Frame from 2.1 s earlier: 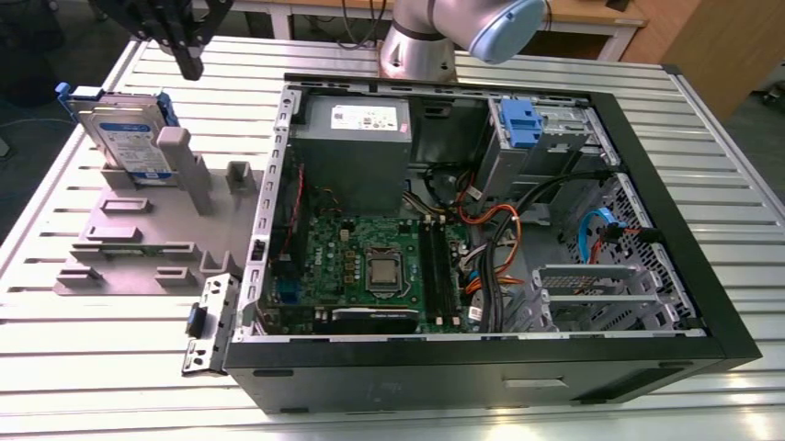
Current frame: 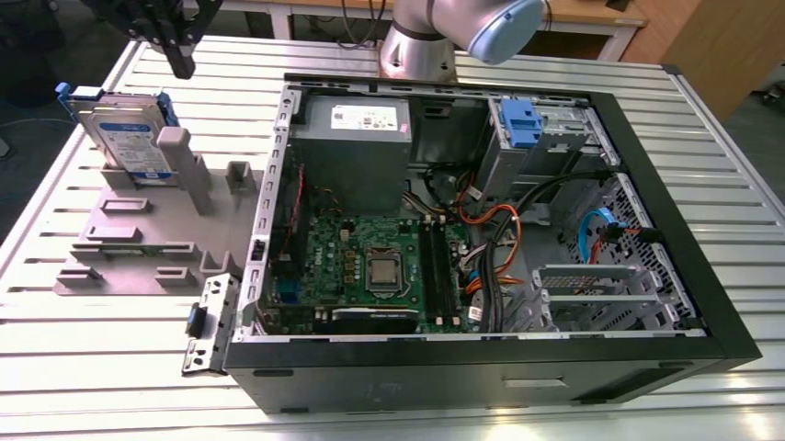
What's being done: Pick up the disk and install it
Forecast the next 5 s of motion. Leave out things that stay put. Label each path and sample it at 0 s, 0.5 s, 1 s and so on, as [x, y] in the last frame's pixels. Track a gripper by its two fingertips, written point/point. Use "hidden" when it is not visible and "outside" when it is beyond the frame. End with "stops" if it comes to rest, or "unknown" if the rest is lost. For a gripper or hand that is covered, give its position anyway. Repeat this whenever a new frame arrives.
gripper: [190, 76]/[190, 75] [186, 75]/[186, 75] [184, 75]/[184, 75] [184, 75]/[183, 75] [181, 74]/[181, 74] [176, 74]/[176, 74] [170, 73]/[170, 73] [169, 73]/[168, 73] [167, 73]/[167, 73] [156, 72]/[156, 72] [145, 71]/[144, 71]

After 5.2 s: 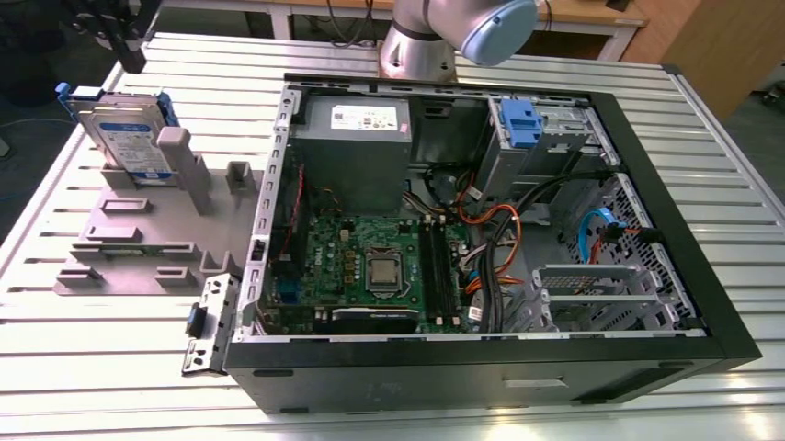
gripper: [141, 70]/[140, 70] [132, 70]/[132, 70] [132, 70]/[131, 70] [132, 70]/[131, 70] [128, 69]/[128, 69] [122, 69]/[121, 69] [115, 68]/[114, 68] [105, 68]/[104, 68] [97, 67]/[97, 67] [89, 67]/[88, 67] [78, 66]/[78, 66]

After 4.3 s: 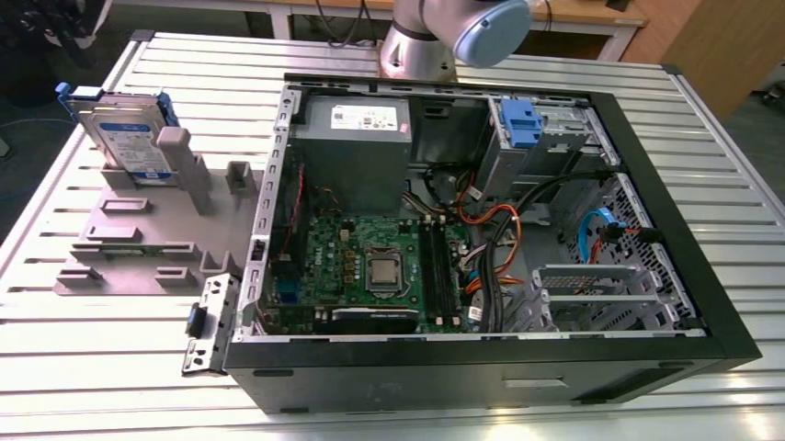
gripper: [92, 67]/[92, 67] [82, 66]/[81, 66] [74, 67]/[73, 67] stops

